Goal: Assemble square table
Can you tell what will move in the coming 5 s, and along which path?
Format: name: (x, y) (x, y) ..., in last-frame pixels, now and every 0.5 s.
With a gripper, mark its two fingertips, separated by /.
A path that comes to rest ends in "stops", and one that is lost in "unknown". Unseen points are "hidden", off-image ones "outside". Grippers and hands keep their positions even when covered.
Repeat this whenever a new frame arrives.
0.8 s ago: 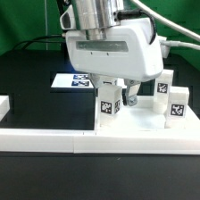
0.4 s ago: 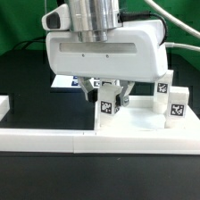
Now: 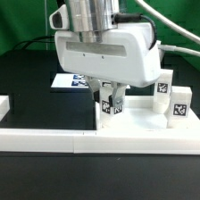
gripper: (101, 102)/(113, 105) (105, 100)/(109, 106) (109, 99)/(101, 105) (112, 98)/(99, 105) (116, 97)/(111, 111) (106, 98)/(118, 110) (94, 100)/(122, 108) (102, 102)/(113, 107) (106, 101)/(110, 107) (113, 102)/(109, 109) (114, 101)/(104, 107)

